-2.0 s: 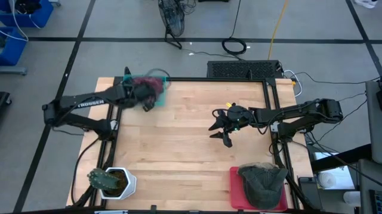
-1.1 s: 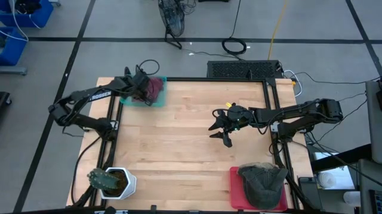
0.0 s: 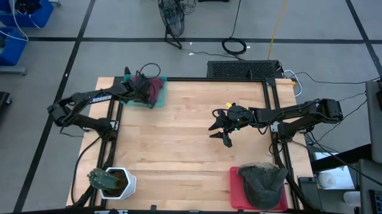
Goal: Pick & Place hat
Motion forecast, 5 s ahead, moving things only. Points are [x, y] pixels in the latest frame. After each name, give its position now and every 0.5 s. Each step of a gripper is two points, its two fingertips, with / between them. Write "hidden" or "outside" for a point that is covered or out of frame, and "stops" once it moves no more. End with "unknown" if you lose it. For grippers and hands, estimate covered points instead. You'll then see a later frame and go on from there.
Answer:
robot's left gripper: [147, 97]/[147, 97] [157, 93]/[157, 93] [174, 116]/[174, 116] [159, 120]/[159, 120] [154, 121]/[154, 122] [154, 120]/[155, 120] [155, 124]/[155, 124] [154, 127]/[154, 127] stops
robot's right gripper: [209, 136]/[208, 130] [209, 136]/[208, 130] [210, 130]/[210, 125] [224, 129]/[223, 123] [233, 123]/[234, 118] [233, 123]/[234, 118] [233, 124]/[234, 119] [234, 128]/[234, 127] stops

